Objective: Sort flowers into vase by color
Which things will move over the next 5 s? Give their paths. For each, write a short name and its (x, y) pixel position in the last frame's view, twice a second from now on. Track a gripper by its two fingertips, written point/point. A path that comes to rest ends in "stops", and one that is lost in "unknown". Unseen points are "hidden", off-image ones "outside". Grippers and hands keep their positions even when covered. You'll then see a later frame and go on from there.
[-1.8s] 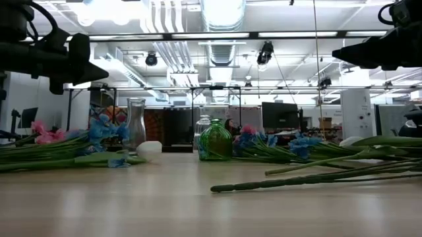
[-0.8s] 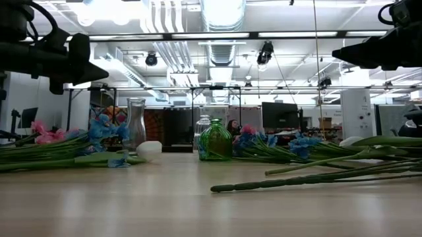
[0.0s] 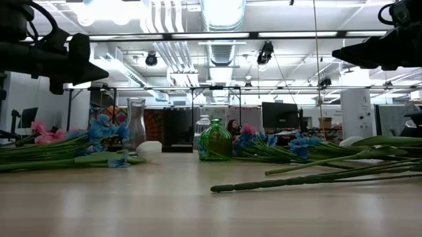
pink flower bunch: (34, 138) (34, 138) (34, 138) (34, 138) (34, 138) (34, 138) (39, 137) (44, 135) (38, 140) (46, 134) (87, 51)
robot's left gripper: (107, 74)/(107, 74) (107, 74)/(107, 74) (116, 51)/(116, 51) (116, 60)/(116, 60) (37, 64)/(37, 64) outside outside outside outside outside (70, 54)/(70, 54)
robot's right gripper: (341, 62)/(332, 62) (339, 43)/(331, 54) (333, 36)/(329, 52) (328, 42)/(325, 59) (324, 42)/(321, 59) (325, 47)/(321, 64) (326, 45)/(321, 62) (327, 45)/(321, 62) (327, 46)/(321, 63) (330, 43)/(323, 61) (331, 42)/(323, 61)

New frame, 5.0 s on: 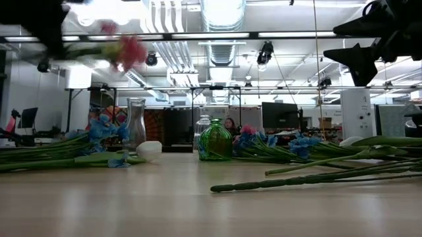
pink flower bunch: (87, 51) (127, 9) (142, 14) (139, 25) (140, 35) (141, 44) (142, 50) (138, 54) (134, 58) (130, 61) (123, 62)
robot's left gripper: (70, 54)/(70, 54) outside outside (144, 17)/(144, 17) (144, 32)/(144, 32) (144, 37)/(145, 37) (147, 43)/(147, 43) (144, 50)/(147, 49) (135, 64)/(144, 61) (121, 63)/(131, 60) (113, 44)/(119, 37)

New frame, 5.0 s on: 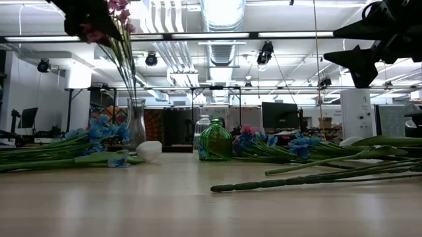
flower bunch with thick dark green stem: (336, 177) (336, 177) (336, 177) (336, 177) (336, 177) (336, 177) (336, 177) (336, 177) (336, 177) (336, 177) (347, 176)
robot's left gripper: (113, 45)/(120, 39) (106, 29)/(111, 20) (106, 3)/outside outside outside outside outside outside (43, 45)/(10, 30) (59, 30)/(22, 9) (77, 25)/(53, 10)
robot's right gripper: (331, 46)/(324, 63) (331, 46)/(324, 63) (331, 46)/(324, 64) (331, 46)/(324, 63) (330, 46)/(323, 63) (308, 22)/(307, 39) (335, 79)/(344, 84) (372, 100)/(384, 105) (420, 129)/outside outside (419, 144)/(419, 143)

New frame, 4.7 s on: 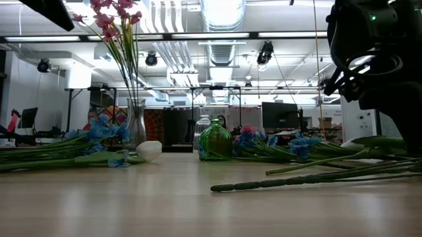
white tulip: (393, 144) (389, 136) (353, 89) (293, 42) (236, 30) (225, 39) (224, 41) (224, 41) (224, 43) stops
flower bunch with thick dark green stem: (336, 177) (357, 175) (360, 175) stops
robot's left gripper: (71, 27)/(43, 10) (79, 24)/(57, 9) (91, 15)/outside outside outside outside outside outside outside (113, 2)/outside (113, 2)/outside
robot's right gripper: (420, 144)/outside (421, 128)/(421, 128) (377, 97)/(378, 97) (264, 7)/(264, 7) outside (225, 14)/(225, 14) (225, 17)/(225, 18) (224, 18)/(224, 19) (224, 19)/(224, 19) (223, 24)/(223, 24) (223, 24)/(223, 24)

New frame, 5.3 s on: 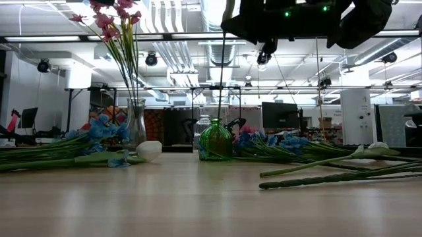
white tulip: (224, 48) (232, 62) (238, 70) (242, 71) stops
robot's left gripper: (113, 2)/outside (113, 2)/outside (107, 10)/outside (104, 12)/outside (99, 17)/outside (92, 25)/(77, 6) (54, 49)/(34, 26) (15, 109)/(0, 105) outside outside outside
robot's right gripper: (222, 27)/(223, 27) (220, 27)/(224, 32) (222, 24)/(230, 32) (233, 22)/(242, 35) (239, 8)/(248, 24) outside/(243, 12) outside stops

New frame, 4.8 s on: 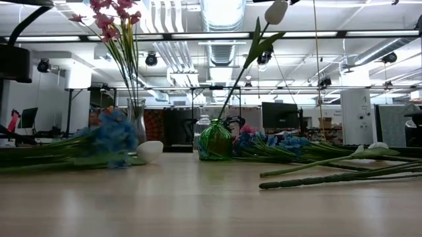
blue flower bunch: (73, 144) (68, 135) (69, 107) (73, 60) hidden hidden hidden hidden hidden hidden hidden
robot's right gripper: outside outside/(252, 1) outside/(252, 1) outside/(253, 1) outside outside outside outside outside outside outside

